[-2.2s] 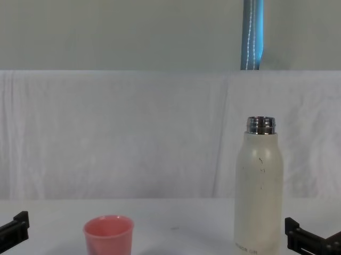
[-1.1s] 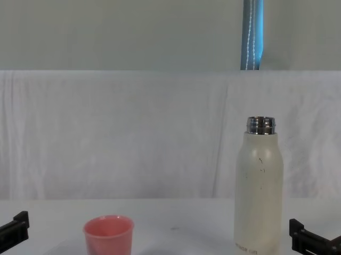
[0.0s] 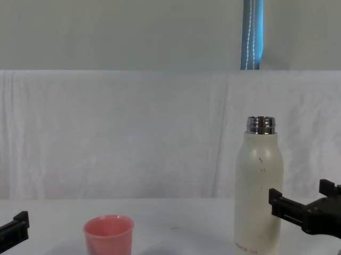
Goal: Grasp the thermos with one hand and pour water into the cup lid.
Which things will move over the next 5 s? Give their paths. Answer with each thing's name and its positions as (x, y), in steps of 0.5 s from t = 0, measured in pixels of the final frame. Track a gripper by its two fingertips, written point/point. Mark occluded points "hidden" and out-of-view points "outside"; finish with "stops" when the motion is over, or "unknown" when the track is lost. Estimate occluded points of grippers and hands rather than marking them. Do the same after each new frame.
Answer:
robot's right gripper: (272, 189)/(320, 182) (251, 180)/(297, 171) (246, 177)/(290, 168) (244, 177)/(288, 169) (241, 180)/(284, 171) (238, 182)/(281, 176) (238, 180)/(280, 175) (233, 181)/(275, 176) stops

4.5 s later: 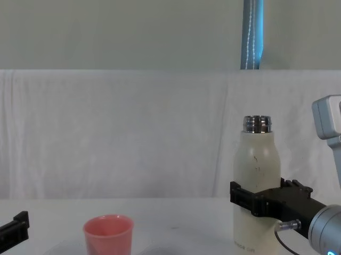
cream thermos bottle: (257, 191) (256, 188) (256, 180) (254, 159) (241, 155) (225, 167) (212, 178) (197, 178) (185, 175) (179, 171) (176, 170)
robot's right gripper: (233, 182)/(273, 178) (233, 182)/(273, 177) (230, 171)/(270, 163) (230, 148)/(270, 134) (216, 157)/(251, 128) (203, 180)/(231, 140) (191, 195)/(216, 153) (174, 199)/(193, 155) (166, 192)/(184, 149) (163, 189)/(177, 146) (159, 189)/(171, 146)

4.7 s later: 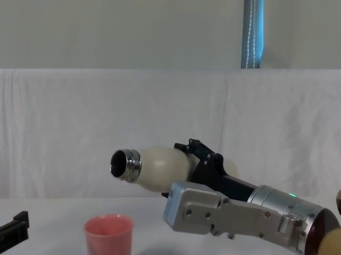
cream thermos bottle: (176, 171) (176, 169) (175, 168) (175, 167) (176, 166) (178, 167) (179, 167) (180, 166) (182, 167) (185, 169) (194, 159)
robot's right gripper: (160, 189)/(174, 146) (158, 192)/(170, 148) (156, 191)/(166, 148) (160, 186)/(169, 143) (162, 184)/(171, 142) (165, 185)/(173, 143) (166, 185)/(173, 144) (167, 185)/(174, 143) (169, 185)/(176, 143) (170, 186)/(181, 144) (173, 176)/(195, 136)

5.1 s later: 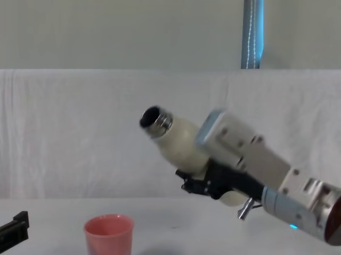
cream thermos bottle: (196, 156) (220, 158) (245, 159) (243, 167) (241, 175) (237, 180) (230, 181) (224, 185) (223, 187) (222, 189) (221, 191)
robot's right gripper: (176, 169)/(201, 131) (201, 144)/(238, 121) (218, 150)/(257, 137) (230, 150)/(271, 144) (229, 162)/(269, 157) (214, 166)/(253, 162) (207, 166)/(246, 162) (201, 172)/(239, 168) (199, 175)/(237, 170) (199, 178)/(237, 173) (198, 181)/(235, 175)

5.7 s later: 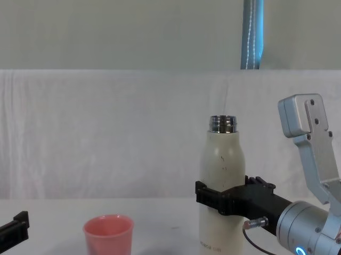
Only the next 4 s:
robot's right gripper: (198, 181)/(237, 175) (198, 181)/(237, 175) (205, 190)/(245, 184) (224, 190)/(265, 184) (271, 192)/(316, 189) (321, 193)/outside (302, 210)/outside (270, 214)/(318, 205) (267, 215)/(315, 205)

